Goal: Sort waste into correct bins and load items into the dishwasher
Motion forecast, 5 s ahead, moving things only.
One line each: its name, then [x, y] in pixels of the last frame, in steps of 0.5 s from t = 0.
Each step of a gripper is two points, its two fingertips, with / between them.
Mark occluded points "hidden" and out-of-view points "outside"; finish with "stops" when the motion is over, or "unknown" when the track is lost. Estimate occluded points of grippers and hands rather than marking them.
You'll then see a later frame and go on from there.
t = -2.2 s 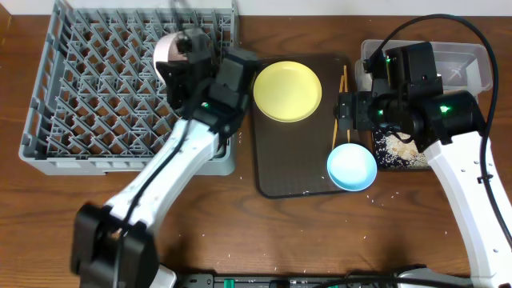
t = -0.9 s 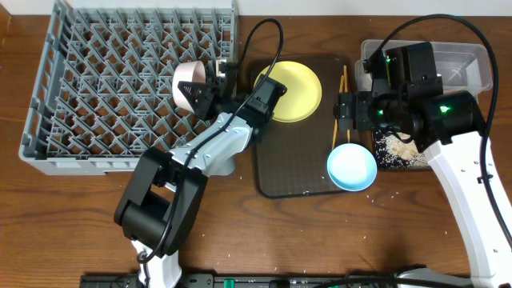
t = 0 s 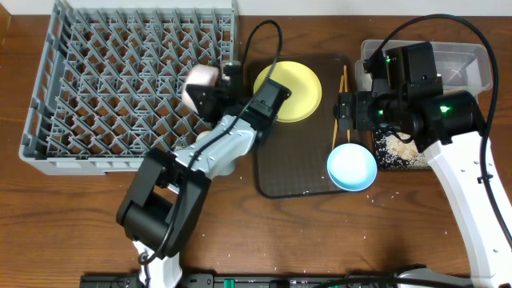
pale pink bowl: [200, 88] [210, 106] [212, 107] [212, 107] [212, 107] [212, 107] [212, 107] [212, 107] [212, 107] [212, 107] hidden
light blue bowl: [352, 167] [352, 167] [352, 167] [352, 167] [352, 167] [352, 167] [352, 167] [351, 170] [311, 127] [245, 69] [183, 22]
robot's left gripper: [188, 87]/[193, 87] [210, 91]/[227, 95] [243, 106]/[267, 112] [260, 124]/[282, 126] [287, 137]/[308, 141] [315, 153]/[335, 159] [322, 158]/[340, 165] [328, 163]/[329, 163] [296, 136]/[297, 136] [219, 52]/[220, 52] [154, 21]/[155, 21]
robot's right gripper: [335, 109]/[378, 109] [335, 109]/[378, 109] [335, 109]/[378, 109] [335, 107]/[378, 107] [444, 95]/[483, 124] [486, 103]/outside stops

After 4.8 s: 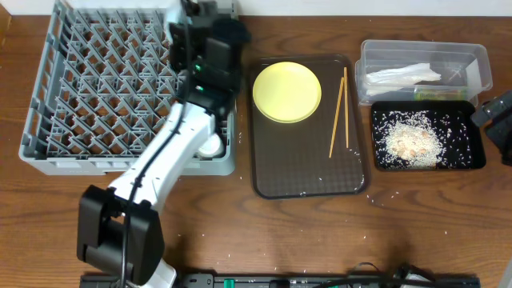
light blue bowl: [184, 22] [181, 23] [188, 34] [195, 45] [202, 51] [208, 61] [212, 69] stops
robot's left gripper: [166, 27]/[167, 27] [165, 25]/[166, 25] [167, 36]/[168, 36] [177, 49]/[178, 49] [181, 51]/[188, 54] [197, 49]/[212, 56] [210, 45]/[230, 56] [245, 65]/[271, 75] [263, 99]/[283, 99] [269, 113]/[282, 109] [267, 113]/[279, 108]

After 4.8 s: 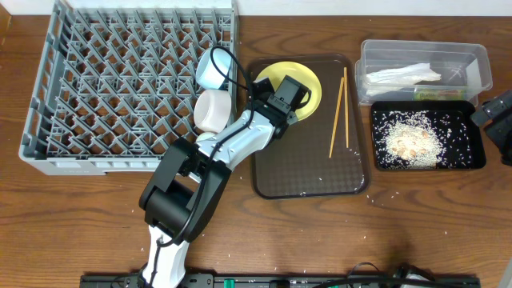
yellow plate: [287, 91] [288, 93] [287, 104] [290, 117] [306, 124] [300, 121] [295, 118] [295, 118] [295, 118] [295, 118] [299, 117]
robot's left gripper: [267, 113]/[279, 108] [265, 118]/[277, 113] [261, 140]/[273, 135] [263, 139]/[277, 134] [272, 133]/[273, 133] [269, 128]/[270, 128] [253, 85]/[255, 85] [251, 110]/[276, 108] [260, 137]/[280, 128] [264, 136]/[282, 127] [271, 132]/[276, 130]

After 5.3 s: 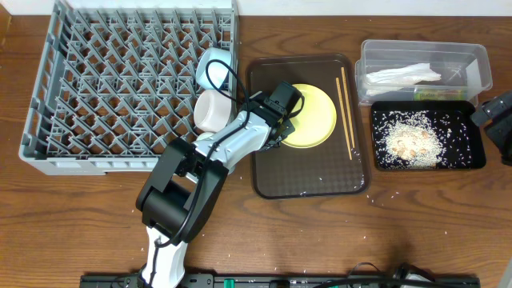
yellow plate: [302, 116] [304, 108] [283, 78] [211, 45] [151, 48] [143, 52] [167, 52] [166, 52] [152, 64] [154, 72] [154, 76]
robot's left gripper: [273, 131]/[274, 130] [271, 111]/[273, 110] [249, 80]/[251, 80] [149, 55]/[150, 54] [105, 54]/[107, 54] [104, 53]/[106, 53] [122, 53]/[124, 53] [125, 51]/[126, 51] [115, 50]/[117, 50] [144, 58]/[157, 60] [196, 76]/[209, 79]

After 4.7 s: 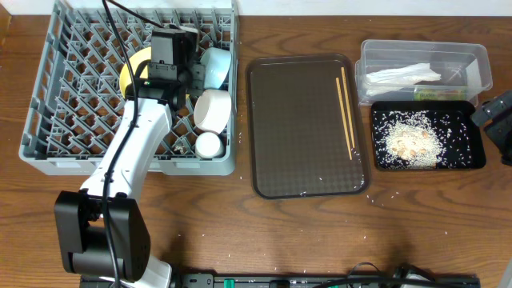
yellow plate: [155, 76] [154, 76] [153, 77] [150, 76] [144, 75] [139, 75] [137, 75] [136, 73] [143, 74] [164, 78] [168, 81]
robot's left gripper: [180, 66]/[193, 69] [202, 78]/[209, 79] [202, 85]/[203, 85] [193, 88]/[194, 88] [189, 83]/[191, 84] [181, 81]/[183, 81] [175, 66]/[177, 66] [177, 79]/[178, 79] [179, 82]/[181, 82] [181, 88]/[182, 88] [181, 87]/[183, 87]

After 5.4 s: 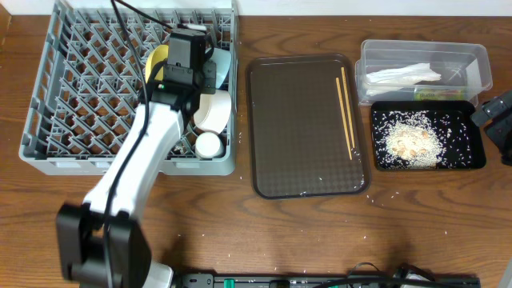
wooden chopstick: [344, 118] [344, 118] [344, 118] [344, 118] [344, 118] [344, 118] [344, 118] [342, 118] [340, 118] [331, 117] [325, 115]
wooden chopstick: [348, 107] [348, 107] [348, 107] [348, 107] [348, 107] [348, 107] [348, 107] [346, 108] [344, 108] [336, 109] [330, 110]
robot's left gripper: [192, 65]/[194, 65] [246, 59]/[259, 62] [303, 79]/[320, 82] [315, 108]/[331, 113] [326, 96]/[342, 101] [334, 106]/[350, 112] [338, 101]/[352, 109] [339, 99]/[351, 110] [337, 100]/[349, 111] [318, 105]/[331, 115] [310, 118]/[325, 125]

